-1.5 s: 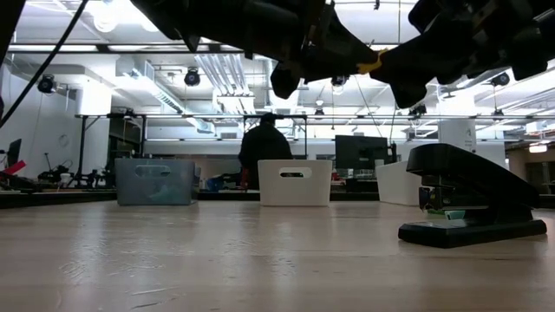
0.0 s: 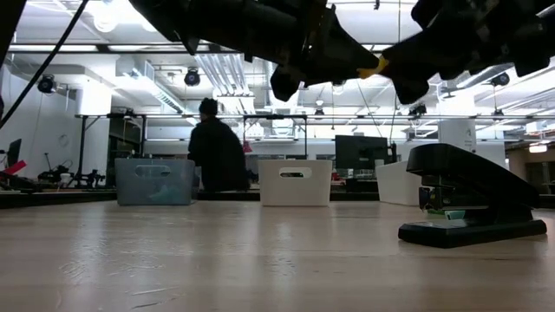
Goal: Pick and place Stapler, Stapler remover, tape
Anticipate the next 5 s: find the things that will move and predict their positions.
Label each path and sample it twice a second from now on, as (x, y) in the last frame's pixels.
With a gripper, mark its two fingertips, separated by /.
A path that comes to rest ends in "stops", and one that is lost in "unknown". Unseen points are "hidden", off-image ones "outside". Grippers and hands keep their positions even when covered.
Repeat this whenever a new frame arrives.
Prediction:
small yellow staple remover: (373, 68) (372, 69) (371, 71) (376, 77) (406, 104) hidden hidden hidden hidden hidden hidden
robot's left gripper: (368, 71)/(374, 64) (369, 71)/(375, 63) (368, 71)/(375, 62) (363, 78)/(377, 62) (358, 83)/(374, 68) (356, 88)/(373, 72) (357, 87)/(373, 71) (355, 92)/(371, 77) (354, 94)/(370, 81) (362, 95)/(373, 80) (362, 98)/(372, 83)
robot's right gripper: (381, 55)/(372, 66) (383, 59)/(373, 73) (380, 63)/(376, 69) (378, 69)/(374, 76) (390, 107)/(391, 110) (437, 123)/(441, 123) (442, 154)/(447, 154) (446, 178)/(452, 177) (434, 166)/(444, 164) (425, 127)/(431, 131) (448, 112)/(446, 122)

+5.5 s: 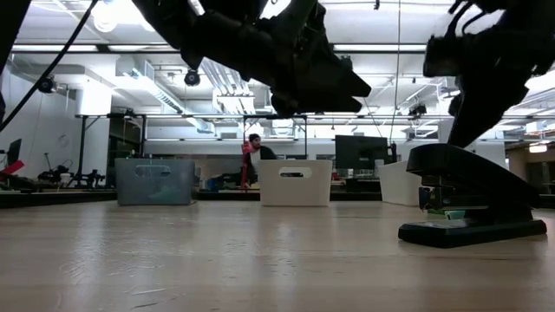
black stapler: (472, 198) (472, 198) (472, 198) (470, 197) (458, 177) (430, 131) (410, 101) (422, 131) (432, 160) (434, 179) (434, 186)
robot's left gripper: (358, 107)/(367, 93) (363, 100)/(372, 81) (386, 48)/(386, 13) (386, 46)/(387, 11) (388, 41)/(388, 5) outside outside stops
robot's right gripper: (453, 149)/(450, 155) (501, 120)/(472, 137) (510, 162)/(459, 176) (501, 181)/(464, 188) (481, 171)/(460, 177) (425, 95)/(418, 103) (412, 89)/(418, 93) (426, 128)/(435, 127) (426, 156)/(434, 153) (425, 174)/(433, 170) (419, 167)/(432, 160)

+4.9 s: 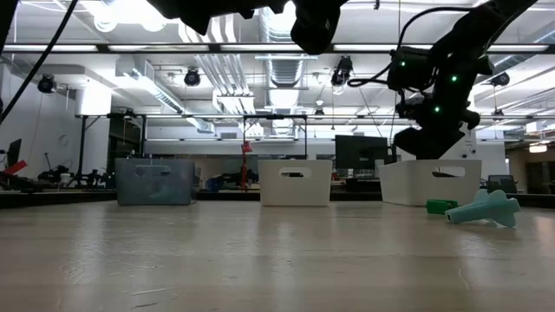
green tape dispenser: (441, 207) (441, 207) (441, 207) (441, 207) (441, 207) (441, 207) (439, 206) (429, 194) (405, 151) (414, 129) hidden
robot's right gripper: (420, 170)/(432, 164) (404, 142)/(416, 144) (403, 125)/(412, 134) (427, 151)/(436, 161) (442, 200)/(453, 201) (438, 213)/(447, 211) (440, 212)/(445, 211) (431, 203)/(434, 203) (406, 153)/(408, 152) (416, 136)/(420, 136) (423, 163)/(428, 162)

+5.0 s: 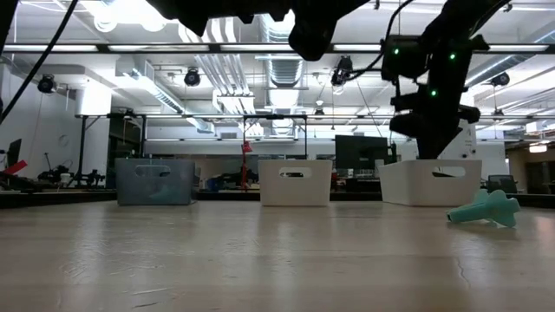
teal plastic handheld tool: (486, 209) (486, 209) (486, 209) (486, 209) (486, 209) (486, 209) (486, 209) (485, 209) (446, 181) (393, 107) (377, 81)
robot's left gripper: outside outside outside outside outside (382, 1)/outside (382, 1)/outside (378, 12)/outside (377, 17)/outside (383, 38)/(381, 16) (382, 43)/(381, 23)
robot's right gripper: (423, 163)/(428, 162) (428, 179)/(433, 176) (419, 167)/(429, 163) (420, 130)/(424, 133) (475, 131)/(465, 138) (491, 193)/(482, 193) (485, 194)/(479, 194) (484, 201)/(480, 201) (453, 173)/(453, 173) (403, 109)/(403, 109) (386, 84)/(386, 84)

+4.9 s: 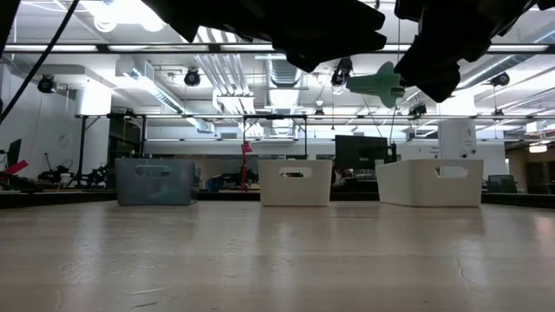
teal plastic handheld tool: (379, 84) (370, 70) (366, 67) (363, 74) (354, 90) (335, 101) (296, 97) (249, 107) (207, 128) (178, 151) (170, 165)
robot's left gripper: (382, 43)/(382, 23) (383, 51)/(383, 32) (381, 56)/(382, 47) (382, 50)/(382, 50) (374, 65)/(374, 65) (350, 97)/(350, 97) (318, 84)/(318, 84) (255, 82)/(255, 82) (222, 117)/(222, 117) (181, 145)/(182, 145) (188, 147)/(193, 147)
robot's right gripper: (389, 87)/(389, 87) (375, 67)/(375, 67) (374, 65)/(374, 65) (374, 65)/(374, 65) (371, 63)/(370, 74) (393, 88)/(392, 105) (440, 111)/(435, 120) (441, 124)/(441, 125) (438, 127)/(438, 127) (440, 137)/(440, 137) (430, 129)/(430, 129)

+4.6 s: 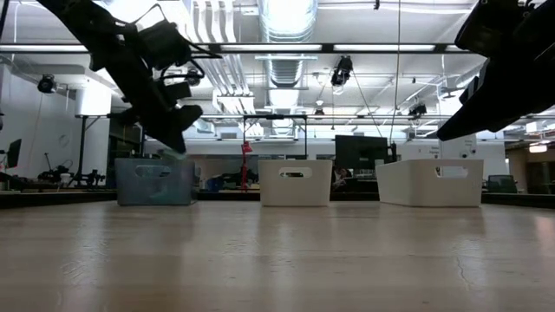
teal plastic handheld tool: (172, 155) (170, 167) (168, 179) (166, 186) stops
robot's left gripper: (182, 147)/(182, 147) (208, 139)/(213, 137) (234, 88)/(234, 88) (180, 87)/(180, 87) (148, 74)/(147, 73) (131, 65)/(131, 64) (131, 72)/(130, 72) stops
robot's right gripper: (440, 137)/(440, 137) (424, 128)/(424, 128) (396, 75)/(396, 75) (413, 88)/(413, 88) (430, 86)/(430, 86) (448, 86)/(448, 86) stops

